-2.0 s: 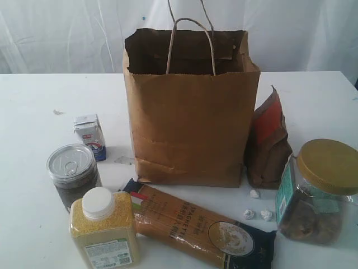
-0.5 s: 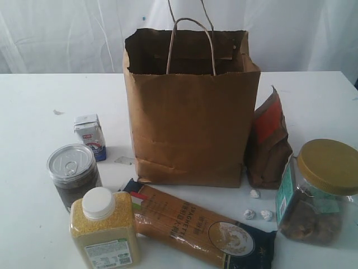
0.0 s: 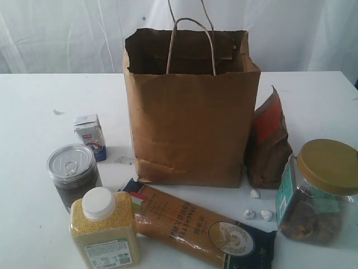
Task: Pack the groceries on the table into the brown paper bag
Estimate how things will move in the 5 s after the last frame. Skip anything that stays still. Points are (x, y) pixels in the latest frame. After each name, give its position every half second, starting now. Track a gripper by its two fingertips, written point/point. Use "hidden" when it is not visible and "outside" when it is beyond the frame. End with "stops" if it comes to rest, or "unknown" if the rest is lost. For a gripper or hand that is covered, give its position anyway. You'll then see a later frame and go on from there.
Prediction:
clear nut jar with gold lid: (319, 192) (319, 192) (319, 192) (319, 192) (318, 191) (316, 192) (320, 196) (319, 160) (319, 80) (295, 25) (261, 16)
robot's right gripper: outside (316, 162)/outside (312, 155)/outside (301, 162)/(355, 148) (298, 172)/(349, 157) (292, 168)/(337, 155) (298, 171)/(346, 160) (295, 134)/(344, 121) (303, 28)/(357, 18) outside outside

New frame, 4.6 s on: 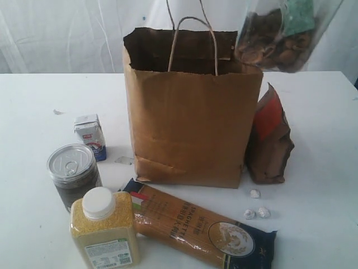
clear nut jar with gold lid: (290, 14) (254, 17) (218, 20) (197, 31) (189, 49) (189, 70) (188, 90) (182, 101) (179, 118) hidden hidden
robot's right gripper: outside outside outside outside (150, 16)/(195, 1) (155, 50)/(198, 34) (153, 69)/(195, 56) (146, 78)/(188, 67) (151, 104)/(191, 93) (148, 94)/(194, 84) (157, 54)/(210, 44)

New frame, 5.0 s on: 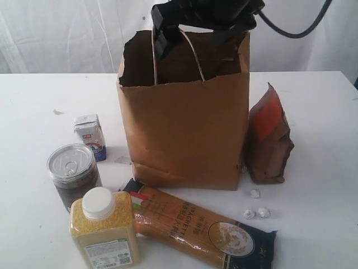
robot's right gripper: (157, 54)/(210, 44) (162, 54)/(217, 42) (182, 66)/(238, 46) (139, 162)/(192, 96) (19, 204)/(87, 133) (99, 185)/(111, 170) (196, 212)/(196, 212) (249, 214)/(249, 214) (352, 194)/(352, 194) outside outside

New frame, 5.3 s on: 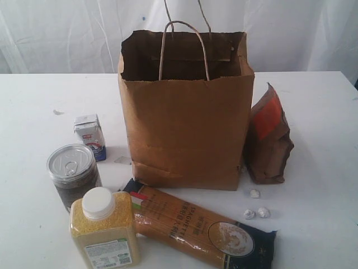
robot's left gripper: outside outside outside outside outside outside outside outside outside outside/(35, 128) (40, 142)/(92, 143)

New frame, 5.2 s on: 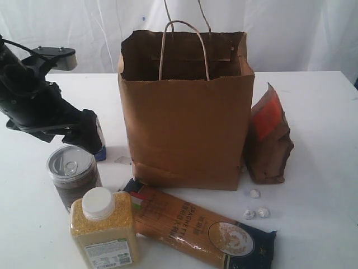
dark can with silver pull-tab lid: (75, 178) (75, 178) (72, 177) (57, 105) (70, 33) (103, 13) (129, 27) (140, 52) (140, 80) (158, 77) (185, 69)
robot's left gripper: (52, 140)/(103, 144) (52, 162)/(101, 170) (59, 166)/(99, 172) (36, 95)/(79, 105) outside outside outside (135, 31)/(171, 33) (130, 61)/(163, 68) (153, 53)/(186, 62) (186, 53)/(220, 65)

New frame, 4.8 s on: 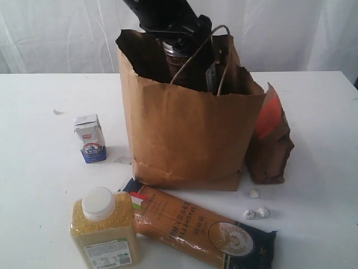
dark can with silver pull-tab lid: (190, 69) (174, 67) (158, 64) (143, 73) (143, 73) hidden hidden hidden hidden hidden hidden
robot's left gripper: (181, 44)/(217, 57) (193, 55)/(228, 66) (153, 42)/(188, 59) (138, 53)/(175, 68) (132, 40)/(175, 54) (129, 23)/(174, 36) (126, 14)/(172, 25) outside outside outside outside

